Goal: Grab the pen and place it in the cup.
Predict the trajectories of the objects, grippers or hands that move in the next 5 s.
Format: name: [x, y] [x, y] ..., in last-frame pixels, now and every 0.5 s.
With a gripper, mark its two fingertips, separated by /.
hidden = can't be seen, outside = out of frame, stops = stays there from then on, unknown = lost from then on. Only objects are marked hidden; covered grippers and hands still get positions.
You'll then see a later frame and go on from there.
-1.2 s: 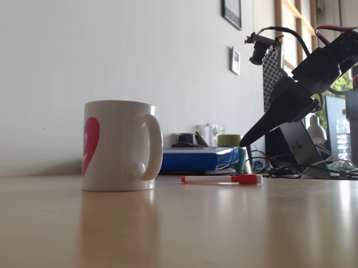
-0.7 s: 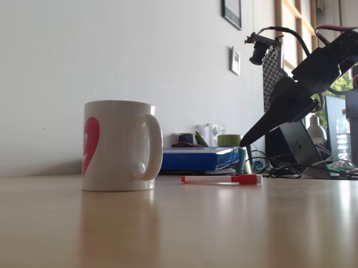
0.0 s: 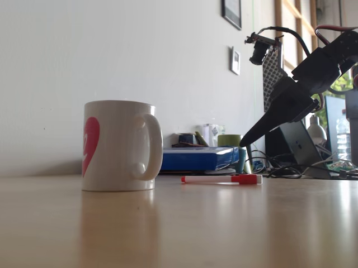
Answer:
gripper: [234, 135]/[234, 135] [234, 135]/[234, 135] [235, 135]/[235, 135] [233, 128]/[230, 128] [211, 131]/[184, 133] [211, 162]/[182, 166] [210, 172]/[180, 176] [214, 183]/[181, 187] [213, 185]/[175, 188] [209, 189]/[186, 192] [208, 190]/[196, 191]

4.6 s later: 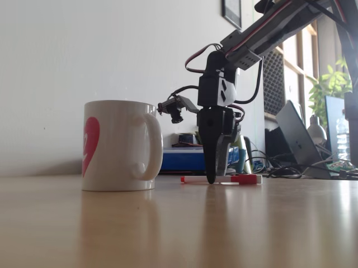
red and white marker pen: [222, 179] [220, 180] [219, 177] [200, 96] [173, 3] [148, 19] [121, 52] [117, 98] [119, 101] [121, 108] [124, 118]
gripper: [208, 190]/[192, 192] [207, 189]/[198, 191] [207, 188]/[205, 188] [191, 82]/[188, 82] outside [147, 19]/[145, 17] [115, 49]/[112, 47] [116, 87]/[113, 85] [119, 92]/[116, 91] [120, 98]/[117, 97] [125, 113]/[122, 113]

